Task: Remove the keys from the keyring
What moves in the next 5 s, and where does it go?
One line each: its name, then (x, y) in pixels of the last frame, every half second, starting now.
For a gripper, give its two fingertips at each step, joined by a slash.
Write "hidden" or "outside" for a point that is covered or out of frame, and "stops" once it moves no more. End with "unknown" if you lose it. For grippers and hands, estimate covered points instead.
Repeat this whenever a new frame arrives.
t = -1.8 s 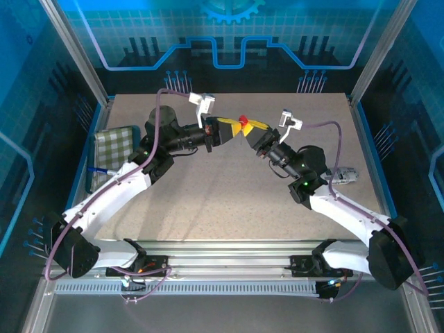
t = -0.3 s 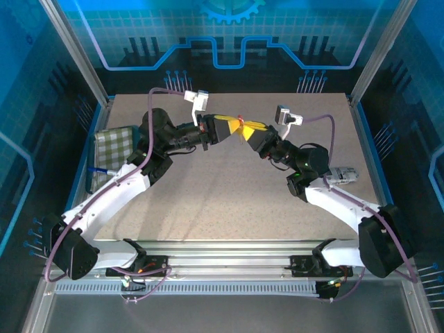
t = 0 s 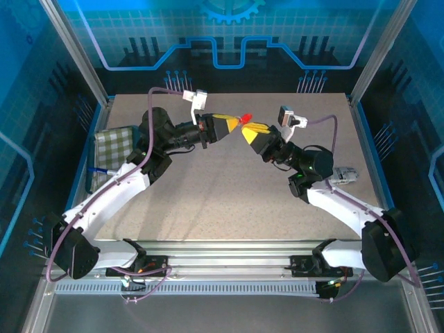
keyring with key and red tag: (244, 120) (239, 128) (239, 128) (239, 127) (239, 125) (239, 123) (240, 120) (241, 117) (239, 128) (241, 151) (241, 150)
robot's left gripper: (236, 120)/(236, 120) (238, 121)/(238, 121) (238, 121)/(238, 121) (238, 121)/(238, 121) (237, 120)/(237, 120) (238, 121)/(238, 121) (240, 122)/(240, 122) (240, 120)/(240, 121) (219, 122)/(223, 122) (224, 130)/(226, 131) (237, 140)/(238, 143)
robot's right gripper: (245, 130)/(244, 128) (244, 130)/(243, 129) (239, 145)/(238, 141) (238, 142)/(238, 140) (242, 131)/(243, 128) (243, 125)/(243, 123) (244, 120)/(244, 119) (243, 119)/(243, 119) (244, 127)/(244, 127) (244, 145)/(244, 145) (242, 143)/(242, 143)

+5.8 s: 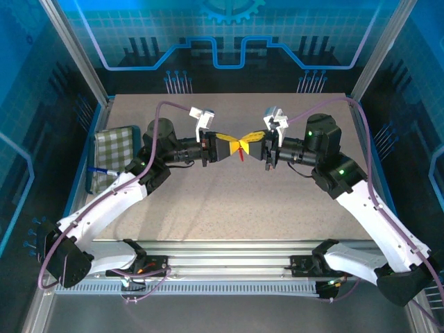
keyring with key and red tag: (241, 148) (242, 143) (243, 139) (245, 141) (245, 141) (243, 144) stops
robot's right gripper: (242, 141)/(242, 141) (244, 137)/(244, 137) (245, 135)/(245, 135) (253, 138)/(259, 131) (265, 135)/(270, 131) (255, 138)/(257, 135) (245, 159)/(248, 147) (247, 152)/(252, 143) (243, 159)/(247, 144) (242, 154)/(243, 146) (243, 153)/(244, 149)

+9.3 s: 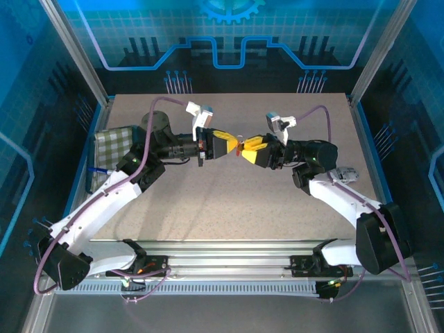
keyring with key and red tag: (239, 146) (239, 143) (237, 146) (236, 149) (235, 151) (236, 153) (240, 159) (238, 158) (236, 157) stops
robot's left gripper: (237, 141)/(237, 141) (236, 140)/(236, 140) (234, 139)/(234, 139) (231, 148)/(231, 148) (231, 150)/(231, 150) (231, 150)/(231, 150) (230, 149)/(231, 151) (229, 148)/(239, 171) (237, 148)/(246, 170) (241, 157)/(243, 161) (235, 156)/(235, 156)
robot's right gripper: (244, 153)/(241, 149) (241, 151)/(239, 148) (239, 149)/(239, 149) (241, 149)/(241, 149) (242, 153)/(242, 153) (244, 153)/(244, 153) (244, 155)/(244, 155) (243, 153)/(243, 153) (238, 159)/(238, 159) (242, 155)/(242, 155) (244, 154)/(244, 154)

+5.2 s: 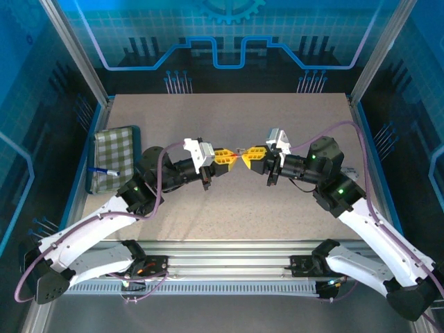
keyring with key and red tag: (237, 153) (235, 152) (234, 154) (234, 154) (235, 155) (236, 156) (238, 153) (241, 149) (244, 146) (245, 144) (247, 143)
robot's left gripper: (235, 156)/(235, 156) (232, 153)/(232, 153) (232, 154)/(232, 154) (229, 147)/(232, 154) (225, 141)/(234, 164) (234, 140)/(240, 165) (240, 138)/(244, 159) (243, 145)/(245, 158) (245, 141)/(247, 162) (248, 146)/(248, 152) (248, 148)/(248, 149)
robot's right gripper: (244, 155)/(244, 155) (247, 155)/(247, 155) (241, 161)/(241, 161) (241, 159)/(241, 159) (242, 155)/(242, 155) (242, 155)/(242, 155) (242, 154)/(242, 154) (246, 149)/(246, 149) (248, 147)/(248, 147) (250, 146)/(250, 146) (252, 145)/(252, 145)

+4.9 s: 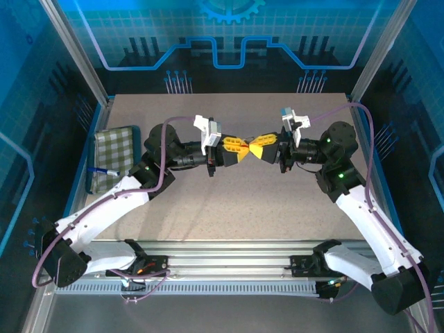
keyring with key and red tag: (247, 143) (248, 146) (244, 156) (241, 156) (238, 152) (238, 150) (239, 153) stops
robot's left gripper: (248, 148)/(248, 149) (248, 150)/(248, 151) (243, 158)/(243, 158) (239, 158)/(239, 158) (237, 155)/(238, 155) (238, 154)/(238, 154) (239, 156)/(239, 156) stops
robot's right gripper: (252, 145)/(252, 145) (253, 149)/(253, 149) (253, 158)/(253, 158) (251, 158)/(251, 158) (244, 154)/(244, 154) (242, 151)/(242, 151) (244, 154)/(244, 154) (244, 156)/(244, 155) (240, 158)/(244, 153) stops

